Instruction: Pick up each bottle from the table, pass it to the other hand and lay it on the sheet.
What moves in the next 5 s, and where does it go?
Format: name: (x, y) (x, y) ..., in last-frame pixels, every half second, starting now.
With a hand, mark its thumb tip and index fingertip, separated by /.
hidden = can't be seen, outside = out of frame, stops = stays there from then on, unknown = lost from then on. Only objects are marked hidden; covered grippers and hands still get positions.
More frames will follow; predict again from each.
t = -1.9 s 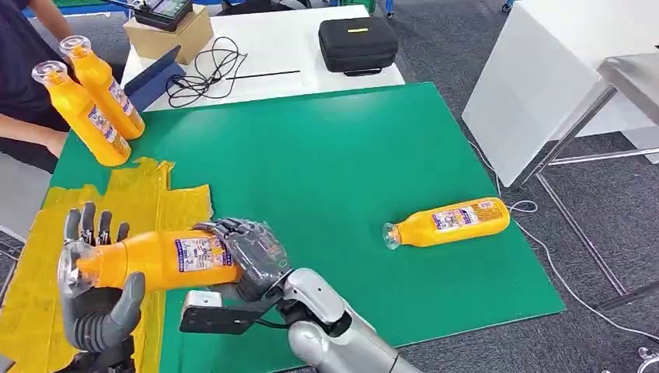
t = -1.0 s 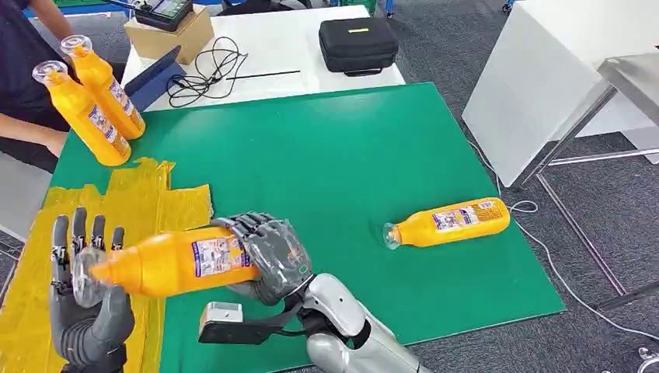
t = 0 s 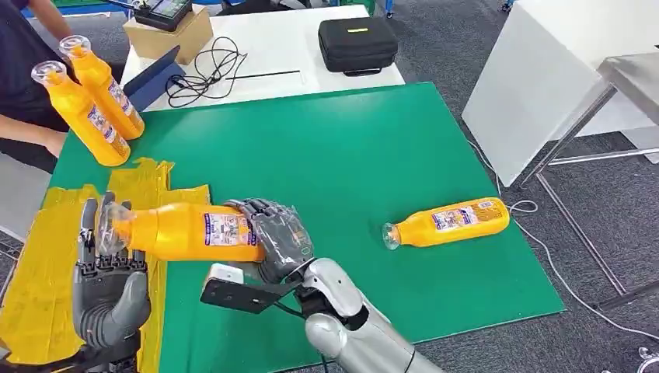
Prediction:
orange detergent bottle: (185, 232) (168, 242) (149, 246) (150, 243) (154, 233) (148, 244) (141, 256) (142, 252) (140, 254) (141, 252) (139, 249)
left robot hand: (138, 274)/(91, 200) (133, 271)/(82, 201) (114, 272)/(69, 204) (119, 271)/(75, 206) (137, 268)/(88, 206) (132, 271)/(87, 211) (127, 274)/(87, 215) (124, 273)/(85, 213) (122, 273)/(90, 211) (123, 270)/(95, 207) (125, 268)/(94, 208)
right robot hand: (232, 264)/(223, 203) (220, 272)/(210, 209) (209, 274)/(196, 208) (211, 271)/(198, 206) (213, 266)/(201, 202) (207, 274)/(193, 212) (202, 282)/(185, 223) (203, 281)/(186, 222) (201, 284)/(186, 225) (202, 282)/(187, 227) (199, 278)/(186, 225)
human hand on the left: (71, 134)/(68, 154) (71, 134)/(68, 154) (71, 134)/(68, 154) (71, 134)/(68, 154) (76, 136)/(76, 154) (77, 138)/(78, 155) (78, 139)/(80, 156) (78, 139)/(80, 156) (80, 137)/(82, 154) outside outside

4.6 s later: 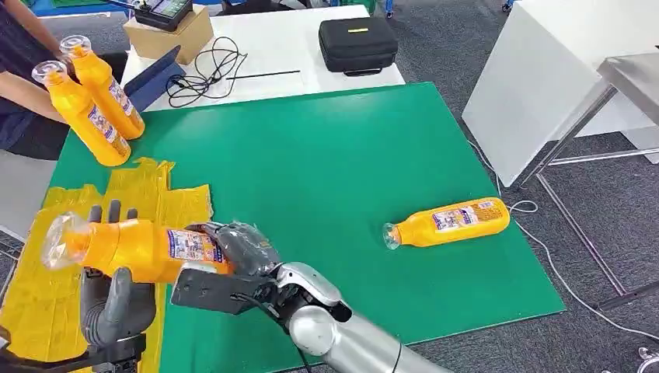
left robot hand: (124, 269)/(96, 206) (125, 268)/(93, 208) (127, 267)/(91, 211) (128, 264)/(90, 213) (115, 263)/(77, 219) (113, 265)/(82, 220) (119, 262)/(94, 222) (126, 258)/(107, 224) (134, 257)/(116, 226) (131, 257)/(114, 226) (108, 264)/(97, 233)
right robot hand: (202, 281)/(187, 228) (198, 277)/(185, 224) (195, 273)/(183, 220) (193, 270)/(182, 216) (190, 278)/(179, 220) (191, 283)/(180, 225) (196, 281)/(185, 225) (200, 280)/(191, 225) (201, 277)/(198, 213) (199, 278)/(202, 206) (193, 283)/(197, 212)

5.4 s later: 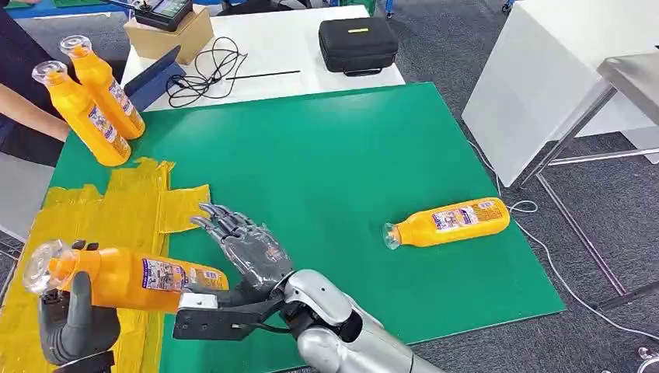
orange detergent bottle: (130, 279) (128, 284) (124, 284) (103, 292) (81, 300) (81, 287) (86, 268) (92, 249) (108, 267) (117, 260) (117, 258)
left robot hand: (81, 274)/(78, 242) (79, 279)/(76, 247) (72, 280)/(69, 248) (51, 289)/(42, 259) (29, 298)/(16, 270) (51, 285)/(30, 257) (83, 266)/(55, 238) (116, 247)/(79, 219) (156, 274)/(142, 231) (169, 269)/(155, 215) (170, 263)/(158, 211)
right robot hand: (187, 287)/(192, 219) (192, 295)/(195, 224) (197, 300)/(201, 227) (248, 296)/(257, 217) (299, 291)/(314, 207) (314, 289)/(328, 208) (321, 287)/(332, 211) (327, 285)/(336, 214) (330, 280)/(338, 215) (330, 268)/(336, 209) (335, 256)/(337, 197)
human hand on the left: (78, 130)/(79, 146) (78, 130)/(79, 146) (78, 130)/(79, 146) (78, 130)/(79, 146) (78, 130)/(79, 146) (78, 130)/(79, 147) (78, 130)/(79, 147) (78, 131)/(79, 147) (77, 132)/(78, 148) (75, 135)/(72, 150) (53, 174)/(46, 192)

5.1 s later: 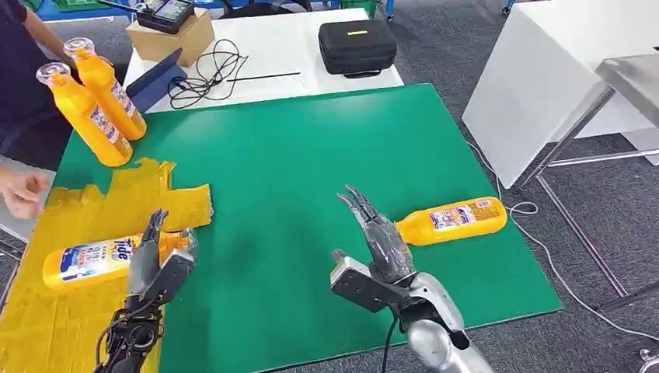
orange detergent bottle: (116, 259) (85, 208) (54, 158) (23, 107) (41, 99) (53, 95) stops
orange detergent bottle: (450, 223) (450, 223) (450, 223) (450, 223) (450, 223) (447, 221) (435, 217) (435, 218) (438, 221) (441, 224) (433, 226)
left robot hand: (170, 263)/(159, 211) (121, 265)/(106, 209) (72, 268)/(54, 206) (23, 270)/(1, 204) (28, 267)/(6, 201) (30, 267)/(9, 201) (26, 276)/(5, 216) (15, 294)/(0, 257) (13, 298)/(0, 263) (10, 301)/(0, 270) (10, 302)/(0, 271)
right robot hand: (337, 253)/(338, 195) (415, 237)/(409, 181) (494, 221)/(481, 167) (573, 204)/(553, 154) (508, 214)/(497, 172) (457, 221)/(453, 187) (432, 229)/(429, 193) (431, 230)/(430, 196) (443, 230)/(443, 195) (455, 231)/(456, 195) (449, 235)/(450, 202)
human hand on the left: (47, 183)/(39, 202) (45, 163)/(43, 180) (42, 142)/(46, 157) (39, 122)/(49, 135) (60, 129)/(60, 144) (70, 131)/(66, 147) (71, 135)/(67, 152) stops
human hand on the right: outside outside outside outside outside (97, 76)/(112, 63) (106, 81)/(122, 70) (105, 82)/(122, 74) outside outside outside

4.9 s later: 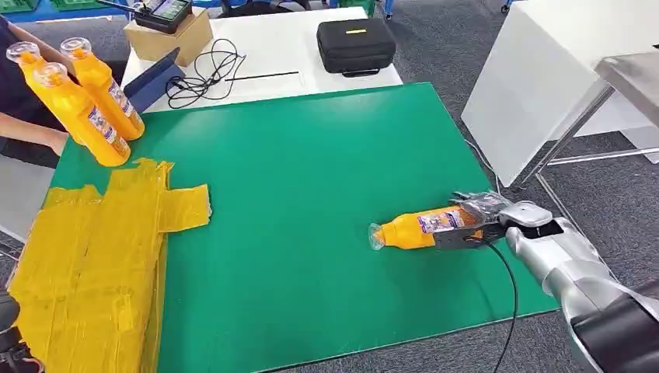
orange detergent bottle: (435, 226) (426, 229) (411, 222) (388, 206) (325, 190) (254, 189) (207, 200) (193, 219) (177, 235) (168, 243) (164, 246)
left robot hand: (10, 301)/(0, 270) (9, 305)/(0, 274) (12, 306)/(0, 248) (63, 295)/(57, 224) (128, 275)/(111, 208) (142, 266)/(121, 203) (146, 262)/(121, 203) (149, 259)/(117, 206) (147, 256)/(104, 207) (144, 255)/(101, 208) (140, 256)/(106, 209)
right robot hand: (450, 235)/(450, 201) (447, 236)/(449, 204) (438, 236)/(434, 201) (423, 230)/(413, 184) (364, 222)/(357, 169) (304, 224)/(298, 170) (263, 233)/(259, 182) (250, 249)/(247, 199) (241, 264)/(237, 208) (233, 270)/(229, 214) (227, 271)/(224, 218)

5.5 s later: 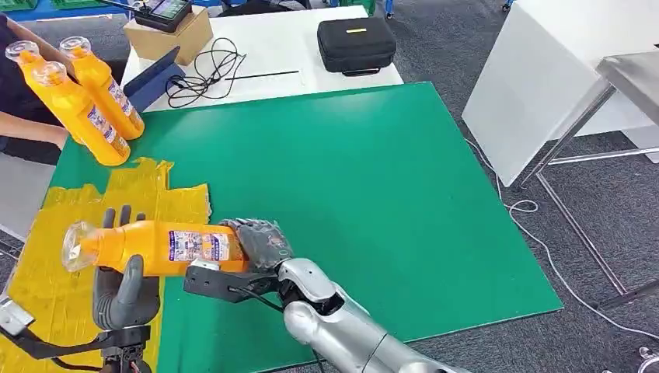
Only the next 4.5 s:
orange detergent bottle: (160, 248) (149, 247) (141, 255) (132, 264) (123, 259) (118, 253) (120, 249) (123, 248) (109, 252) (71, 255)
left robot hand: (136, 257)/(110, 210) (136, 254)/(99, 208) (126, 256)/(87, 211) (112, 262)/(77, 217) (120, 263)/(93, 213) (134, 255)/(103, 206) (140, 244)/(114, 207) (144, 239)/(122, 211) (134, 244)/(107, 214) (106, 245)/(69, 213)
right robot hand: (220, 272)/(218, 223) (213, 271)/(211, 217) (209, 276)/(203, 219) (205, 281)/(197, 223) (201, 275)/(192, 215) (196, 270)/(188, 210) (197, 268)/(190, 209) (196, 269)/(191, 206) (234, 268)/(230, 201) (334, 258)/(332, 197)

